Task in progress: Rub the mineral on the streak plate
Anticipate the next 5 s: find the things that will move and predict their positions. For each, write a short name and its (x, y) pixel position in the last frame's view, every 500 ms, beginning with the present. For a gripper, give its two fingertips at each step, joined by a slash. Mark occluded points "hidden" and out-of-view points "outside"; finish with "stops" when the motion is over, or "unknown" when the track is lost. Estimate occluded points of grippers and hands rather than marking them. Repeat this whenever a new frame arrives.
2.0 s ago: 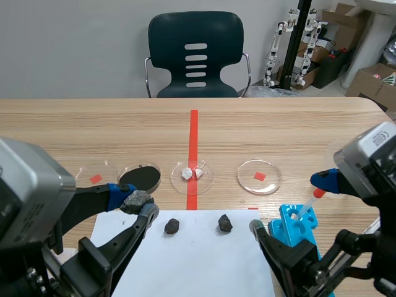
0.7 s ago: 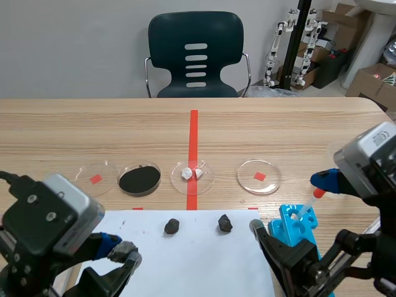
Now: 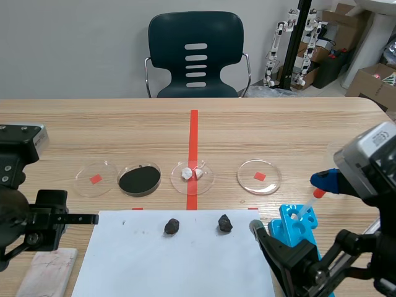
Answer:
robot's left gripper: (45, 220)/(59, 219) (42, 268)/(56, 266) (45, 255)/(58, 253) (60, 256)/(72, 254) (48, 260)/(60, 259) (29, 264)/(42, 262) (71, 252)/(83, 250) (37, 258)/(50, 256) (36, 259)/(49, 257) (59, 252)/(70, 250) (53, 256)/(65, 255)

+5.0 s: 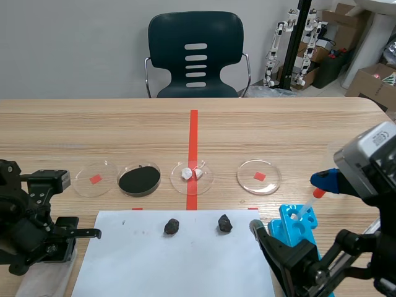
robot's left gripper: (53, 256)/(65, 255) (13, 262)/(27, 261) (34, 259)/(46, 258) (67, 251)/(78, 249) (78, 217)/(89, 218) (68, 161)/(80, 161) (108, 170)/(119, 175) (107, 174)/(118, 180) stops

